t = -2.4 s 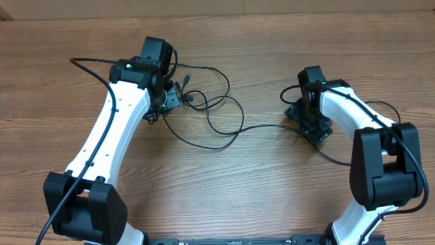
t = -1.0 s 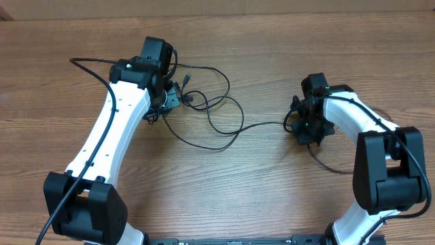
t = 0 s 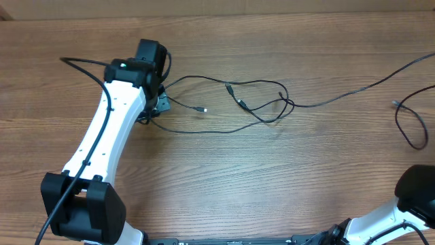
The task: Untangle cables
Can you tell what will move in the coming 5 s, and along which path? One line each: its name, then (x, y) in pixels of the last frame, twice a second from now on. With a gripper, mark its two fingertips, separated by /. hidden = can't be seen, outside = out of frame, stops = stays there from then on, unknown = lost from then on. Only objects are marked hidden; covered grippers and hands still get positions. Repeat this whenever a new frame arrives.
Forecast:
long black cable: (370, 92) (385, 82) (403, 100) (410, 119) (408, 127) (406, 134) stops
short black cable: (235, 94) (223, 94) (212, 101) (210, 105) (215, 105) (220, 104) stops
short black cable with silver plug: (207, 121) (201, 120) (195, 130) (197, 134) (206, 132) (214, 129) (218, 129) (215, 128) (211, 125) stops
robot's left gripper: (146, 113)/(147, 113) (115, 124)/(115, 124) (113, 126)/(113, 126) (182, 97)/(182, 97) (197, 98)/(198, 98) (214, 87)/(214, 87) (236, 75)/(240, 76) (181, 87)/(196, 84) (161, 102)/(177, 99) (162, 111)/(178, 107) (161, 112)/(178, 109)
robot's right gripper: outside outside outside outside outside (405, 59)/(432, 87) (343, 59)/(375, 74) (292, 78)/(324, 86) (224, 103)/(250, 104) (217, 107)/(244, 109) (202, 94)/(226, 103)

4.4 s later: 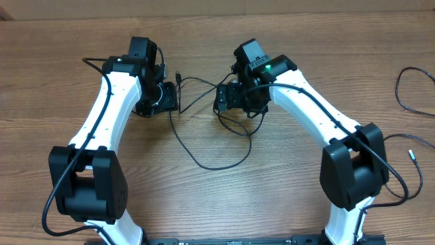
short black cable: (222, 105) (222, 105) (222, 103) (222, 103) (222, 103) (221, 104) (220, 109) (265, 105) (341, 96) (417, 87) (402, 132)
short black cable with silver plug: (211, 125) (211, 125) (211, 125) (211, 125) (211, 125) (211, 125) (211, 125) (215, 122) (221, 117) (226, 112) (226, 112)
robot's right gripper: (217, 107)/(245, 109) (205, 94)/(230, 102) (194, 89)/(216, 99) (201, 91)/(225, 102) (200, 87)/(225, 98) (203, 89)/(219, 99) (212, 101)/(212, 101) (238, 78)/(238, 78) (343, 7)/(343, 7) outside outside

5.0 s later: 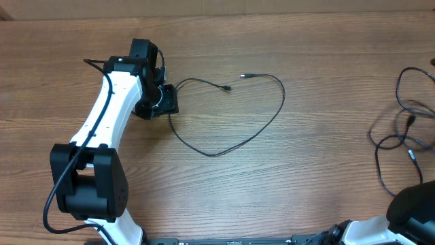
short black cable: (402, 132) (394, 125) stops
short black cable with silver plug: (226, 112) (226, 112) (226, 112) (229, 113) (238, 112) (251, 115) stops
robot's left gripper: (161, 114)/(178, 111) (160, 111)/(179, 107) (170, 111)/(186, 108) (170, 109)/(183, 108) (200, 106)/(200, 106) (261, 90)/(264, 91) (267, 103)/(280, 108) (181, 80)/(201, 79) stops
robot's right gripper: outside (355, 63)/(378, 84) (299, 80)/(326, 91) (299, 81)/(325, 91) (301, 83)/(328, 93) (309, 84)/(338, 96) (315, 88)/(346, 102) (285, 76)/(316, 81) (276, 84)/(300, 85) (272, 92)/(281, 93) (281, 102)/(281, 102)

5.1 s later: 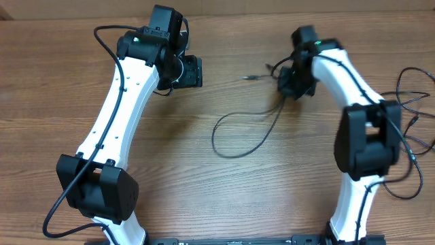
short black cable with silver plug: (253, 114) (360, 68) (386, 100) (397, 113) stops
robot's left gripper: (179, 83)/(201, 80) (178, 83)/(201, 80) (176, 82)/(199, 80) (150, 82)/(179, 77) (111, 128)/(145, 117) (104, 139)/(141, 126) (96, 157)/(135, 145) stops
robot's right gripper: (286, 93)/(286, 93) (408, 53)/(408, 53) (424, 51)/outside (294, 61)/(326, 66) (289, 97)/(324, 99) (297, 97)/(333, 98) (318, 123)/(359, 121) (316, 121)/(357, 120) (325, 119)/(368, 117) (316, 133)/(356, 125) (310, 138)/(346, 134)

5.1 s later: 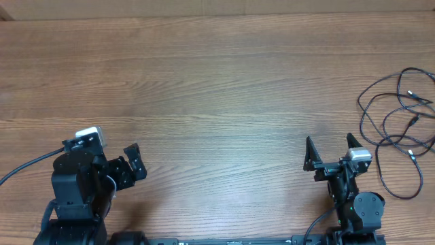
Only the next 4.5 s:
robot's left gripper: (97, 158)/(136, 146) (97, 158)/(136, 146) (97, 158)/(136, 146) (110, 155)/(146, 149) (114, 135)/(152, 137) (120, 143)/(157, 145) stops

